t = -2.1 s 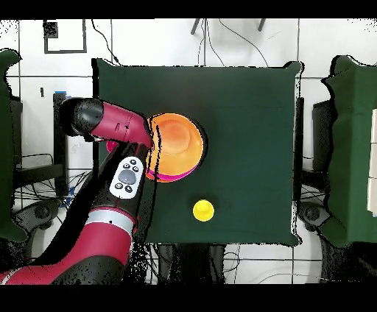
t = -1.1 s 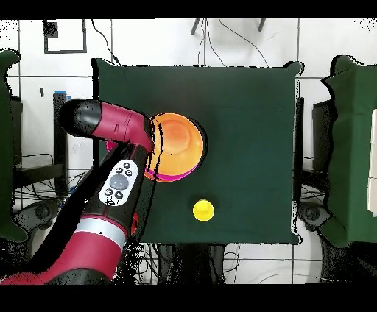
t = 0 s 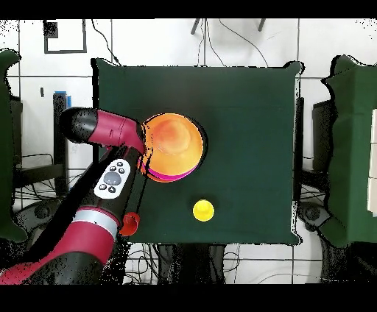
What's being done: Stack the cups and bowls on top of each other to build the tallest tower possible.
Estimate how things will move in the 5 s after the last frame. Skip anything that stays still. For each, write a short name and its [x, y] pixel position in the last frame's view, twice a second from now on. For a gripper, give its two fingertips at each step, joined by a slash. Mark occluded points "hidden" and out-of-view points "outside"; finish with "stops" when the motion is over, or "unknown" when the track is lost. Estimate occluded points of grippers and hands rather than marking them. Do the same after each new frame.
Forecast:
pink cup: hidden hidden hidden hidden hidden hidden hidden [91, 140] [81, 136] [78, 135] [98, 139]
gripper: [111, 131]/[114, 141] [109, 138]/[112, 148] [109, 139]/[112, 149] [108, 138]/[111, 148] [108, 142]/[108, 142] [108, 142]/[108, 142] [103, 137]/[103, 137] [89, 131]/[89, 131] [76, 125]/[76, 125] [78, 122]/[78, 122] [99, 125]/[99, 125]

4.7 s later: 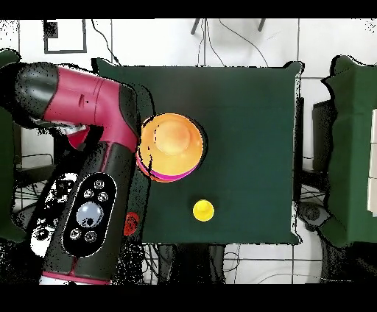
pink cup: [81, 135] [109, 142] [140, 146] [164, 149] [174, 150] [170, 149] [162, 148] [158, 147] [156, 147] [155, 147] [162, 149]
gripper: [81, 122]/[81, 122] [112, 128]/[112, 128] [143, 128]/[143, 128] [169, 132]/[169, 132] [178, 135]/[178, 135] [171, 133]/[171, 133] [161, 132]/[161, 132] [158, 132]/[158, 132] [155, 132]/[155, 132] [153, 133]/[153, 133] [150, 127]/[155, 139]

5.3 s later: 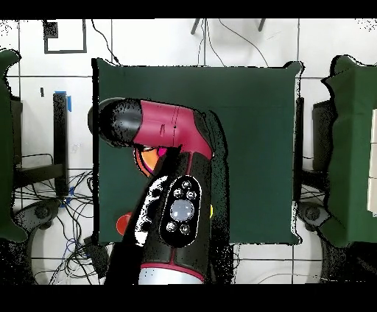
gripper: [150, 129]/[155, 142] [149, 133]/[154, 145] [149, 135]/[154, 148] [148, 140]/[153, 152] [147, 136]/[153, 149] [147, 135]/[152, 148] [147, 136]/[152, 148] [142, 137]/[148, 149] [135, 139]/[141, 151] [130, 139]/[135, 151] [122, 137]/[128, 148]

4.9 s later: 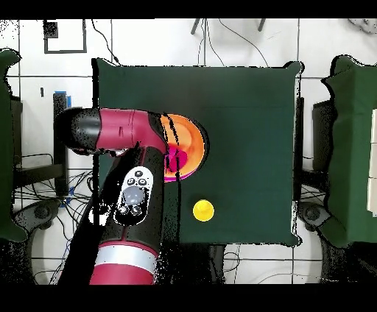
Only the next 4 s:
gripper: [123, 137]/[129, 148] [115, 143]/[121, 153] [115, 147]/[121, 157] [117, 147]/[122, 157] [118, 146]/[123, 156] [118, 147]/[123, 157] [117, 147]/[122, 157] [115, 146]/[120, 156] [105, 140]/[110, 152]

